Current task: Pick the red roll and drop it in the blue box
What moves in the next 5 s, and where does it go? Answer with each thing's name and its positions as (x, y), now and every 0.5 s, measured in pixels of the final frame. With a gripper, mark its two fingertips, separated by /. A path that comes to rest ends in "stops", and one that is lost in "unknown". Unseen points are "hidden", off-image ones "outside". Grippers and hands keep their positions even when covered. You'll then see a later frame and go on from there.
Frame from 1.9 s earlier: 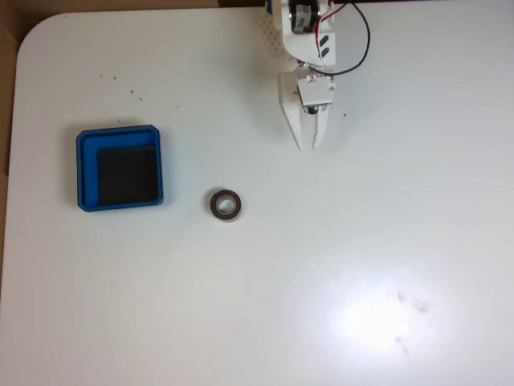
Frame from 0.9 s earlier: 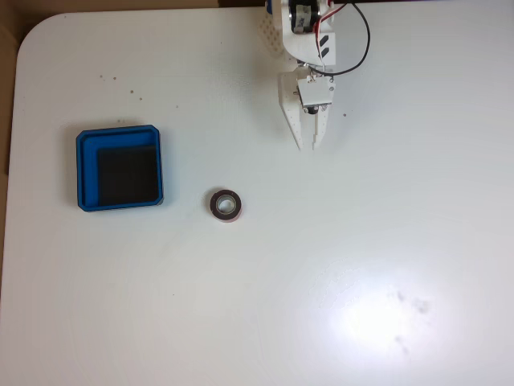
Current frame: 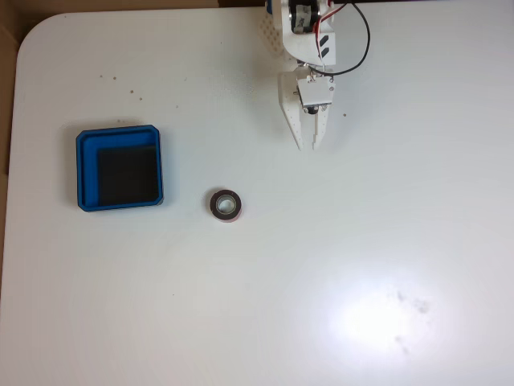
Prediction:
white robot gripper: (300, 150)/(314, 150) (300, 150)/(314, 150) (300, 150)/(314, 150) (300, 150)/(314, 150) (300, 150)/(314, 150) (300, 150)/(314, 150) (296, 150)/(309, 150) (284, 149)/(297, 150) (271, 148)/(285, 150) (248, 140)/(261, 144) (216, 128)/(228, 133)

